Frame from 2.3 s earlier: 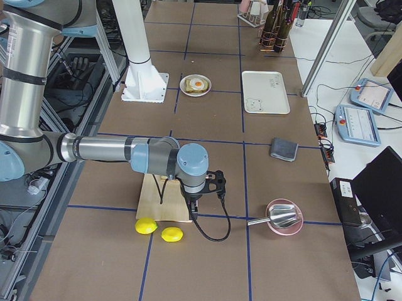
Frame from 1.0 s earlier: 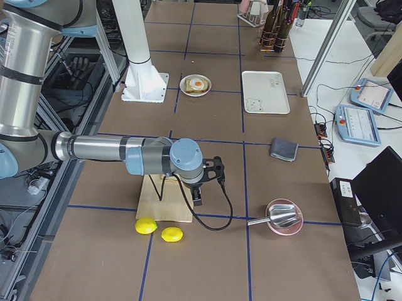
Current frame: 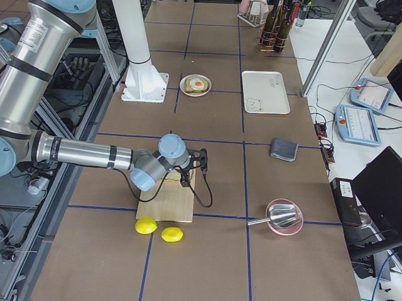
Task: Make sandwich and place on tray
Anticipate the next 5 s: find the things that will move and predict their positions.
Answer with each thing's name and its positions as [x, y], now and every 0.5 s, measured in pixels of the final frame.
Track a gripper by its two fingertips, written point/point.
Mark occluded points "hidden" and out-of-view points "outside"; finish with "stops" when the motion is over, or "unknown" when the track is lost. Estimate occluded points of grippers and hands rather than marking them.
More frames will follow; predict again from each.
plain bread slice: [171, 172] [171, 172] [171, 172] [171, 172] [172, 172] [172, 171] [172, 169] [174, 163] [178, 152] [189, 130] [199, 108]
robot's right gripper: [188, 163]/[188, 182] [183, 169]/[184, 186] [182, 170]/[182, 183] [181, 173]/[182, 183] [180, 174]/[181, 184] [181, 176]/[181, 181] [181, 175]/[181, 175] [181, 163]/[181, 163] [186, 150]/[186, 150] [199, 128]/[199, 129] [209, 94]/[210, 94]

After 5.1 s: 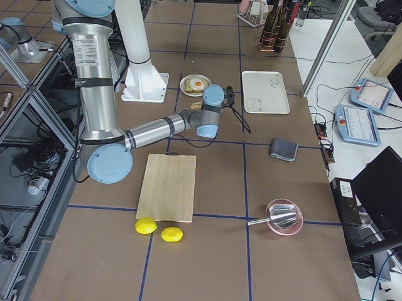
plain bread slice: [202, 103] hidden hidden hidden [196, 82] stops
robot's left gripper: outside outside outside outside outside outside outside outside outside/[229, 2] [229, 14]/[224, 17] [220, 41]/[218, 43]
robot's right gripper: [209, 87]/[209, 87] [201, 75]/[201, 76] [198, 75]/[198, 75] [199, 79]/[199, 80] [199, 85]/[199, 85] [200, 84]/[200, 89] [211, 86]/[211, 99] [225, 109]/[228, 123] [224, 150]/[230, 167] [208, 183]/[213, 203] [197, 187]/[201, 210]

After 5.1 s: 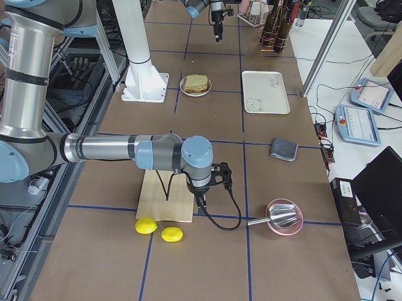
plain bread slice: [196, 82] [196, 82] [197, 82] [200, 82] [203, 82] [213, 78] [232, 79] [253, 82] [269, 84] [270, 86] [271, 87]
white round plate: [195, 85] [195, 85] [196, 85] [196, 86] [197, 86] [207, 82] [226, 82] [247, 85] [263, 87] stops
sandwich base bread slice: [196, 86] [196, 86] [196, 86] [197, 86] [198, 87] [208, 82] [227, 83] [247, 86] [263, 88] stops
robot's left gripper: [218, 48]/[216, 50] [209, 68]/[207, 70] [202, 75]/[201, 77] [201, 77]/[200, 78] [200, 78]/[200, 78] [207, 74]/[207, 74] [226, 65]/[226, 65] [248, 70]/[248, 70] [260, 78]/[260, 78] [262, 78]/[263, 79] [259, 62]/[260, 66]

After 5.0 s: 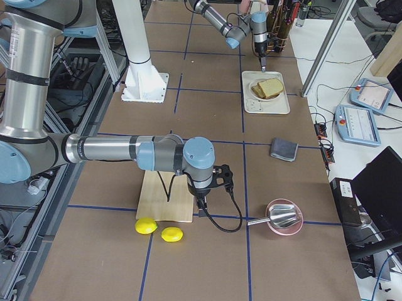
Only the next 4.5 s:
robot's left gripper: [260, 63]/[261, 67] [245, 41]/[244, 45] [240, 15]/[236, 21] outside/[226, 5] outside outside stops

